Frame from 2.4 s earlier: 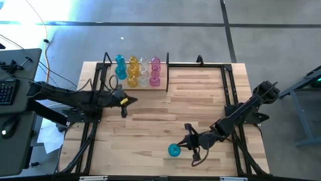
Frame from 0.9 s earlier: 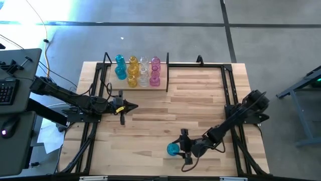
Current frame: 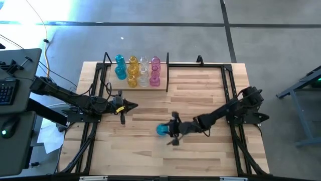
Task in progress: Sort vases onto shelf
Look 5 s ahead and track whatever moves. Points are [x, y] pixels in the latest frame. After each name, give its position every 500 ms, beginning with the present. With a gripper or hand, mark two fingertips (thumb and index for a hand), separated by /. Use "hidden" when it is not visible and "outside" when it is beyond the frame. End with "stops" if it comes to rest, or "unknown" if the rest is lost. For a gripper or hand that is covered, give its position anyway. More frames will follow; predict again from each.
teal glass vase: [162, 129] [152, 119] [143, 114] [144, 115] [144, 115] [144, 115] [144, 115] [144, 115] [144, 115] [144, 115] [136, 103]
robot's left gripper: [138, 105]/[138, 105] [138, 105]/[138, 105] [138, 105]/[138, 105] [138, 105]/[138, 105] [138, 105]/[138, 105] [138, 105]/[138, 105] [140, 110]/[140, 111] [142, 110]/[144, 115] [143, 109]/[146, 117] [145, 111]/[146, 116] [138, 100]/[140, 104]
robot's right gripper: [162, 132]/[162, 128] [153, 120]/[153, 116] [142, 116]/[143, 112] [142, 116]/[143, 112] [143, 117]/[143, 110] [148, 118]/[148, 110] [161, 118]/[161, 118] [166, 120]/[166, 119] stops

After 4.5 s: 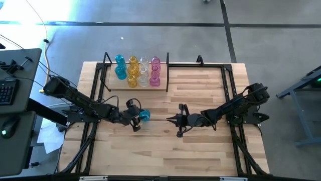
teal glass vase: [144, 115] [136, 103] [121, 91] [117, 87] [118, 82] [119, 78] stops
robot's left gripper: [145, 111]/[146, 116] [138, 100]/[140, 104] [119, 87]/[123, 89] [113, 84]/[117, 85] [116, 79]/[120, 81] [117, 76]/[121, 77] [116, 75]/[120, 76] [116, 75]/[121, 76] stops

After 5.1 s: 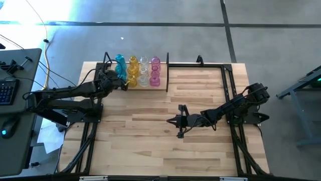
human hand: outside outside outside outside outside outside outside outside [0, 131]/[7, 122] [0, 128]/[2, 118] [0, 128]/[2, 118]
robot's left gripper: [116, 74]/[123, 76] [122, 79]/[126, 82] [123, 86]/[124, 86] [121, 83]/[121, 83] [122, 89]/[122, 89] [134, 101]/[134, 101] [137, 111]/[137, 111] [131, 107]/[131, 107] [126, 103]/[126, 103] [124, 101]/[124, 101] [126, 100]/[126, 100]
robot's right gripper: [167, 121]/[167, 121] [167, 121]/[167, 121] [167, 121]/[167, 121] [167, 121]/[167, 121] [167, 121]/[167, 121] [170, 121]/[170, 121] [181, 115]/[181, 115] [194, 106]/[194, 106] [199, 105]/[199, 105] [200, 104]/[200, 104] [200, 102]/[200, 102]

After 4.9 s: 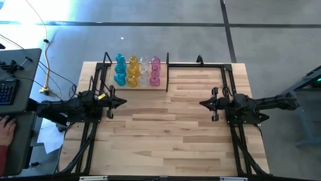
robot's right gripper: [200, 103]/[200, 103] [199, 97]/[199, 97] [198, 99]/[198, 99] [201, 99]/[201, 99] [203, 97]/[203, 97] [204, 91]/[204, 91] stops

